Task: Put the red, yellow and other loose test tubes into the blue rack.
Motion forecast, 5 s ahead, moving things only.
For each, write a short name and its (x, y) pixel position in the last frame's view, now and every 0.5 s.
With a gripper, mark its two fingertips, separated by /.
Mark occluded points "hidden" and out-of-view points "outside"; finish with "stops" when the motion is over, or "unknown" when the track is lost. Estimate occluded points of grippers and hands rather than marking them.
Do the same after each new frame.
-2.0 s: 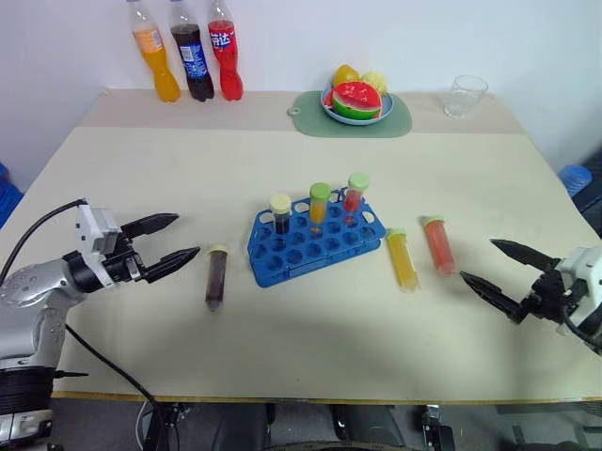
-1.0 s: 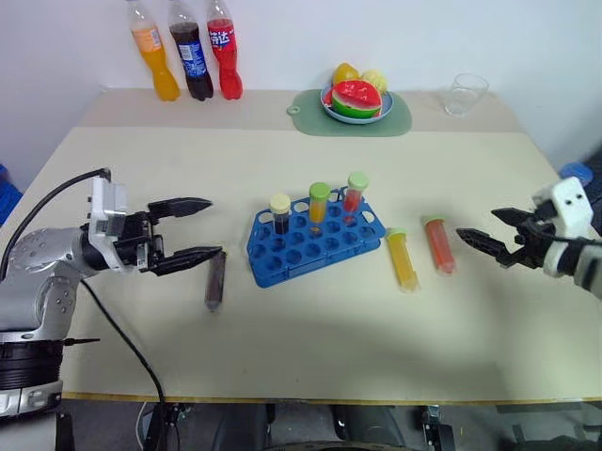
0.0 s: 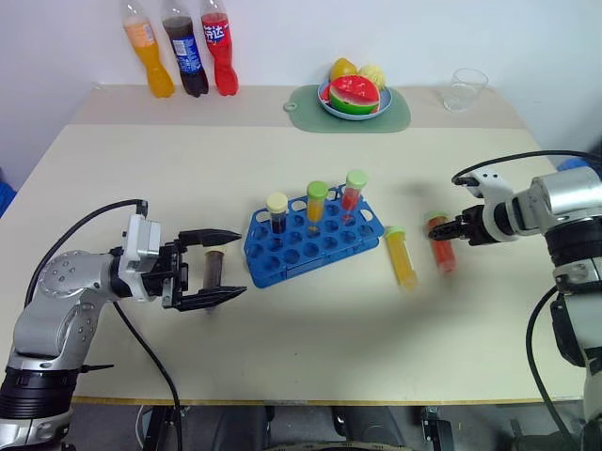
red test tube with green cap: (441, 243) (438, 240) (402, 200) (371, 205) (361, 207) (362, 220) stops
yellow test tube with green cap: (402, 259) (402, 259) (402, 259) (402, 259) (402, 259) (402, 259) (402, 259) (403, 259) (406, 262) (402, 290) (346, 236)
left gripper: (242, 236)/(247, 288) (240, 236)/(248, 287) (247, 229)/(259, 279) (249, 230)/(262, 278) (247, 230)/(261, 278) (248, 231)/(262, 278) (254, 235)/(266, 283) (259, 239)/(271, 287) (256, 243)/(270, 291) (256, 239)/(270, 287) (250, 238)/(262, 284)
right gripper: (428, 236)/(435, 228) (421, 235)/(436, 225) (388, 195)/(410, 181) (359, 200)/(381, 188) (349, 203)/(370, 192) (344, 223)/(372, 195) (382, 244)/(406, 216) (389, 241)/(395, 237) (388, 254)/(396, 245) (381, 287)/(394, 270) (328, 234)/(350, 216)

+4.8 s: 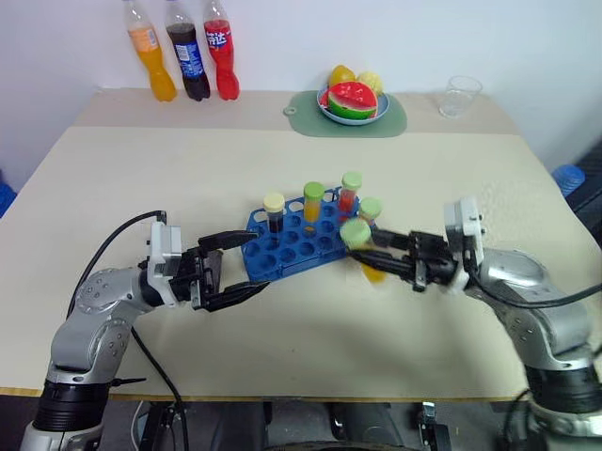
yellow test tube with green cap: (364, 251) (320, 214) (319, 219) (322, 227) (325, 234) (330, 235) stops
dark brown test tube with cream cap: (215, 277) (215, 277) (215, 277) (215, 277) (215, 277) (215, 277) (218, 275) (222, 274) (212, 231) (242, 196) (272, 198)
left gripper: (259, 234)/(270, 282) (237, 243)/(249, 287) (232, 245)/(245, 288) (211, 226)/(234, 255) (196, 216)/(220, 228) (215, 232)/(223, 236) (233, 235)/(242, 242) (232, 240)/(239, 247) (215, 196)/(224, 200) (234, 160)/(255, 170) (258, 164)/(284, 177)
right gripper: (346, 253)/(365, 232) (302, 205)/(326, 193) (303, 211)/(325, 200) (316, 242)/(336, 214) (341, 275)/(355, 232) (366, 301)/(369, 251) (365, 309)/(363, 256) (366, 309)/(365, 256) (367, 303)/(367, 251) (377, 294)/(385, 247) (380, 289)/(397, 247)

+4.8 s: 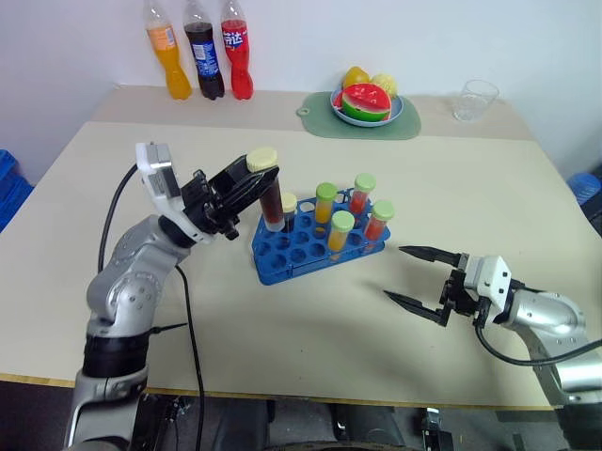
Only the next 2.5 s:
dark brown test tube with cream cap: (268, 190) (278, 210) (288, 230) (289, 234) (289, 237) (289, 240)
left gripper: (251, 155)/(279, 167) (269, 176)/(291, 193) (286, 197)/(303, 218) (292, 199)/(309, 224) (297, 198)/(314, 229) (302, 197)/(319, 233)
right gripper: (383, 290)/(398, 248) (377, 287)/(396, 246) (371, 283)/(395, 244) (374, 286)/(397, 248) (377, 290)/(400, 250) (381, 293)/(404, 253)

